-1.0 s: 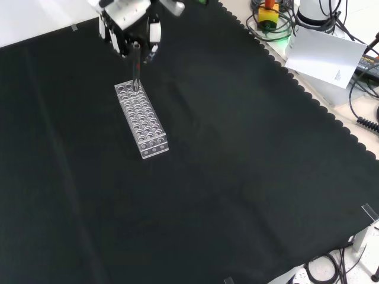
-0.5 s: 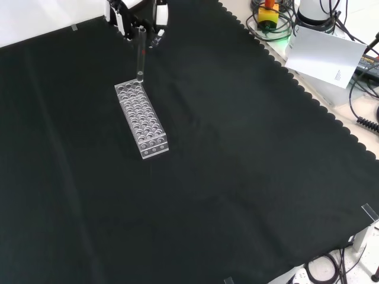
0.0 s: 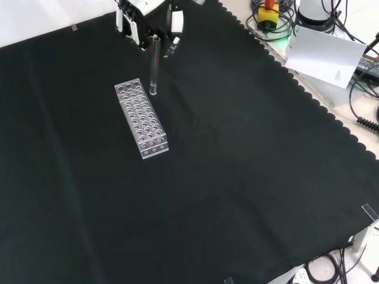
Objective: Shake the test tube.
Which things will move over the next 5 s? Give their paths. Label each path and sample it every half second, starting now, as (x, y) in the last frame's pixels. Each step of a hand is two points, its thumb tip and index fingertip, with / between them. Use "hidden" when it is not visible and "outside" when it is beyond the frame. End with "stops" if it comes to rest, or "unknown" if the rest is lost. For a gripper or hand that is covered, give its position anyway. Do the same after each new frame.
clear glass test tube: (155, 65) (161, 74) (145, 53) (132, 27) (127, 11) (129, 29) (131, 54) (137, 67) (133, 50) (126, 19) (122, 10)
black and white robot hand: (163, 55)/(148, 50) (171, 62)/(155, 59) (154, 43)/(140, 38) (140, 20)/(127, 16) (134, 5)/(121, 3) (137, 23)/(123, 17) (139, 46)/(125, 40) (146, 58)/(131, 53) (141, 43)/(127, 37) (133, 13)/(120, 8) (129, 5)/(116, 3)

